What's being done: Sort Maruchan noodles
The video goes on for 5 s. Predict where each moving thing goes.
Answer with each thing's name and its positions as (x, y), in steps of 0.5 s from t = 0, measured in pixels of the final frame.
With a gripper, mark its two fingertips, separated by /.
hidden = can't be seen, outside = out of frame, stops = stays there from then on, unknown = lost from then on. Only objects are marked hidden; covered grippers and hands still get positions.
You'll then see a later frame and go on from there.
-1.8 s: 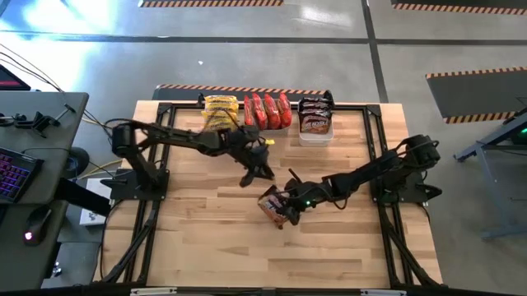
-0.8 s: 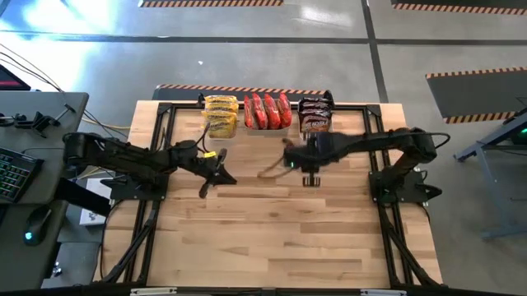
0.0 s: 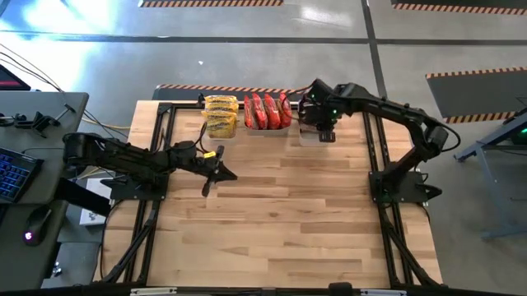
robot's left gripper: (238, 178)/(237, 179) (238, 174)/(238, 174) (238, 173)/(238, 173) (238, 172)/(238, 173) (234, 166)/(234, 166) (230, 158)/(230, 158) (230, 155)/(230, 155) (225, 152)/(225, 152) (219, 147)/(219, 147) (214, 151)/(214, 151) (206, 150)/(206, 150)
robot's right gripper: (317, 128)/(317, 123) (319, 133)/(319, 128) (318, 133)/(318, 125) (319, 124)/(321, 117) (301, 134)/(301, 134) (308, 146)/(308, 146) (321, 150)/(321, 150) (328, 150)/(328, 150) (335, 147)/(335, 147) stops

